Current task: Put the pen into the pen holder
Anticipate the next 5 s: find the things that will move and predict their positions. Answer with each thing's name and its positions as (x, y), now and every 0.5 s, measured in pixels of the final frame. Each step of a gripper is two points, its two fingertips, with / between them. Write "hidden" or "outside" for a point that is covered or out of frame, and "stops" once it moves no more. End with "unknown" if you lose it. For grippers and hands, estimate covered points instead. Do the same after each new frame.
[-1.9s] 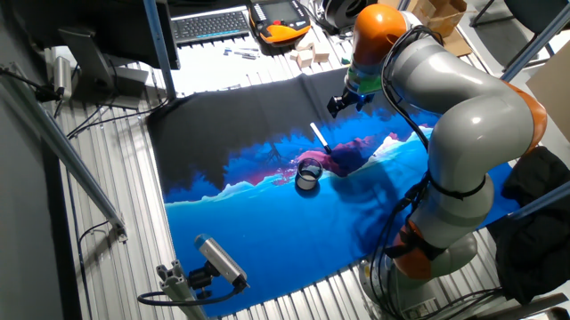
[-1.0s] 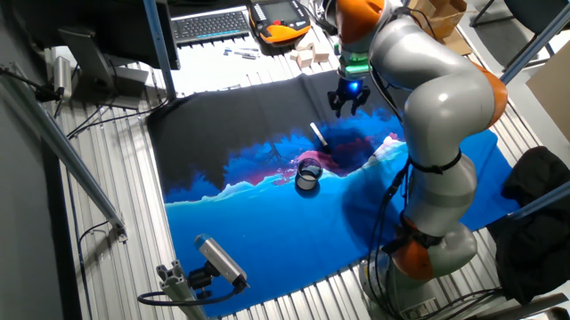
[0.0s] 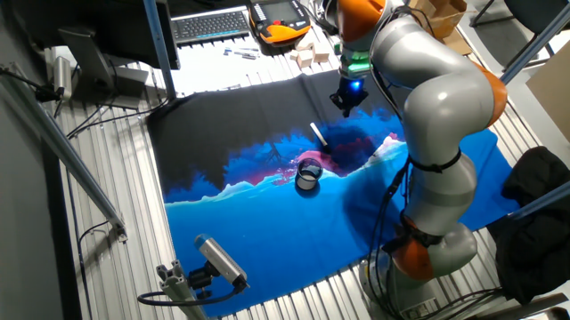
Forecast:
gripper: (345, 114)/(345, 114) (345, 114)/(345, 114) (345, 114)/(345, 114) (346, 114)/(346, 114) (345, 114)/(345, 114) (345, 113)/(345, 113) (345, 114)/(345, 114) (342, 113)/(344, 112) (333, 115)/(336, 114) (323, 121)/(333, 117) (318, 126)/(329, 122)

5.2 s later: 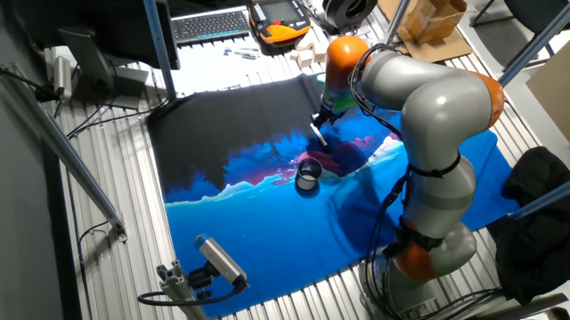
white marker pen with black cap: (321, 139) (321, 139) (321, 139) (321, 139) (321, 139) (321, 139) (321, 139) (321, 138) (322, 137) (328, 134) (339, 133)
gripper: (318, 126)/(329, 122) (318, 126)/(329, 122) (318, 126)/(329, 122) (314, 128)/(325, 124) (313, 131)/(323, 126) (312, 134)/(322, 129) (312, 134)/(322, 129) (315, 133)/(319, 131) (316, 131)/(319, 130) (326, 126)/(329, 125) (335, 126)/(338, 126)

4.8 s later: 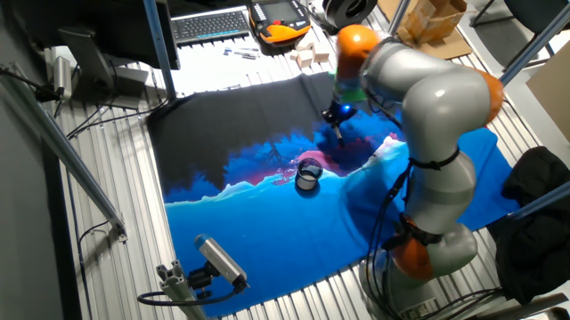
white marker pen with black cap: (338, 132) (340, 133) (343, 134) (343, 136) (342, 137) (341, 136) (341, 136) (339, 138) (337, 144) (335, 147) (334, 149)
gripper: (332, 125)/(335, 125) (336, 126)/(340, 126) (339, 128)/(343, 129) (341, 129)/(345, 130) (341, 129)/(345, 131) (342, 129)/(345, 131) (341, 129)/(345, 132) (341, 129)/(345, 132) (340, 135)/(343, 137) (337, 140)/(340, 142) (336, 142)/(339, 144)

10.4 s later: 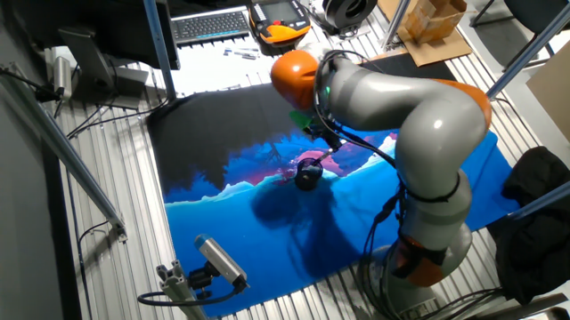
white marker pen with black cap: (330, 152) (329, 153) (328, 155) (327, 156) (325, 158) (324, 159) (323, 159) (322, 161) (318, 166) (314, 170) (314, 170)
gripper: (333, 145)/(335, 148) (330, 147)/(332, 149) (328, 150)/(330, 152) (327, 152)/(329, 155) (326, 153)/(327, 155) (325, 154)/(326, 157) (325, 154)/(326, 157) (325, 154)/(326, 157) (324, 153)/(326, 158) (325, 151)/(328, 156) (327, 147)/(332, 153)

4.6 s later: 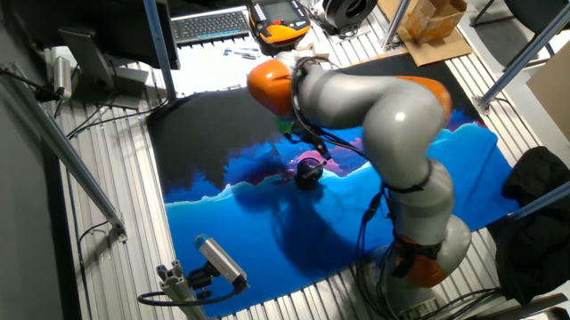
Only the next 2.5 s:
gripper: (325, 150)/(329, 155) (328, 147)/(333, 152) (334, 144)/(336, 145) (335, 143)/(337, 144) (338, 140)/(338, 140) (339, 135)/(339, 135)

